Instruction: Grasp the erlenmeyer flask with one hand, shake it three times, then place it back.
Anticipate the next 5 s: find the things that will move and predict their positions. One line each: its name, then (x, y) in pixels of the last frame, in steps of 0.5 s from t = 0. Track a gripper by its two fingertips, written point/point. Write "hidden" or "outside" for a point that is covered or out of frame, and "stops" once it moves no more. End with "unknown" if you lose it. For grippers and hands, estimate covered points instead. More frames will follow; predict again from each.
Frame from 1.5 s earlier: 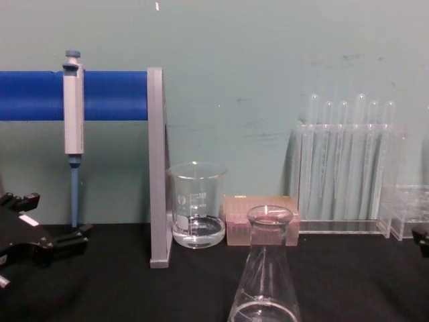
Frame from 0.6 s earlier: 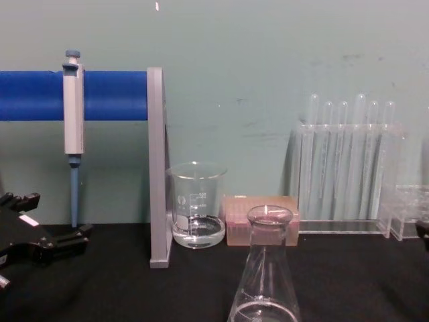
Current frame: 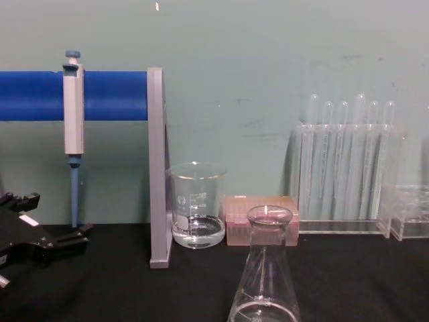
robot's right gripper: outside (409, 231)/outside (352, 235)/(386, 202) (302, 241)/(333, 207) (268, 246)/(297, 214) (248, 244)/(278, 214) (239, 246)/(269, 216) (238, 248)/(268, 218) (238, 247)/(269, 218) (240, 244)/(265, 219) (246, 238)/(260, 224)

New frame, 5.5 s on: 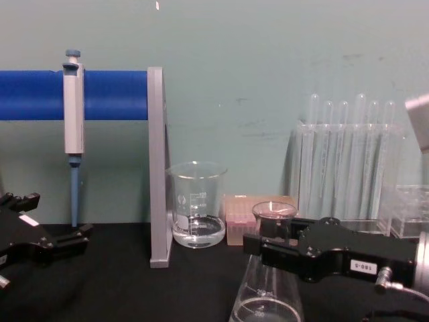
glass erlenmeyer flask: (269, 282) (267, 277) (275, 239) (286, 204) (296, 186) (257, 194) (203, 213) (228, 199) (274, 175) (356, 162) (351, 166)
robot's right gripper: (246, 238)/(260, 224) (246, 234)/(260, 220) (251, 194)/(266, 182) (274, 146)/(290, 136) (283, 133)/(300, 124) (241, 142)/(257, 132) (175, 157)/(191, 145) (171, 154)/(188, 141) (247, 123)/(264, 114) (345, 113)/(363, 105) (338, 116)/(355, 109)

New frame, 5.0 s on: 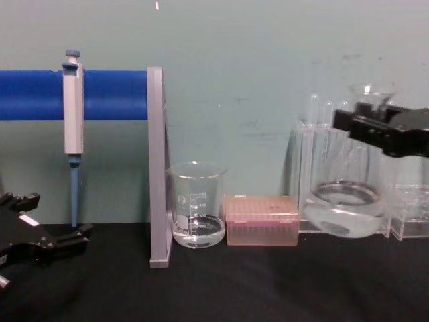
glass erlenmeyer flask: (351, 166) (262, 184) (212, 200) (241, 191) (324, 172) (373, 169) (341, 173) (288, 188) (254, 202) (246, 213) (250, 239)
robot's right gripper: (338, 116)/(355, 109) (242, 129)/(258, 119) (181, 143)/(198, 132) (206, 135)/(223, 125) (312, 119)/(328, 112) (361, 117)/(379, 111) (326, 121)/(343, 114) (271, 133)/(287, 126) (225, 145)/(242, 136) (225, 153)/(241, 144) (227, 186)/(242, 176)

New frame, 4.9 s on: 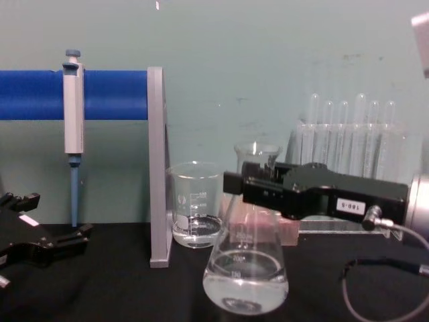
glass erlenmeyer flask: (249, 234) (251, 261) (253, 276) (254, 284) (255, 289) stops
robot's right gripper: (227, 178)/(242, 168) (227, 208)/(243, 197) (228, 228)/(243, 216) (229, 244)/(243, 231) (229, 248)/(243, 235) (229, 249)/(243, 236) (226, 256)/(246, 239) (221, 260)/(252, 231) (221, 259)/(252, 230) (221, 258)/(252, 230) (235, 266)/(266, 237)

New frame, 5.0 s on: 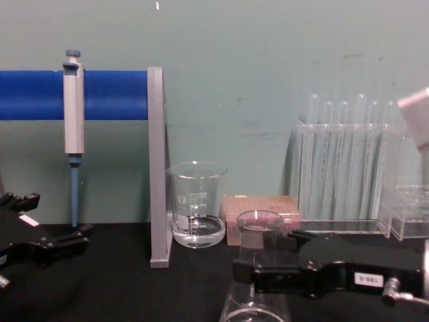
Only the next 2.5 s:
robot's right gripper: (235, 266)/(266, 237) (289, 268)/(319, 241) (338, 240)/(375, 222) (325, 233)/(366, 219) (319, 235)/(360, 221) (319, 235)/(360, 222)

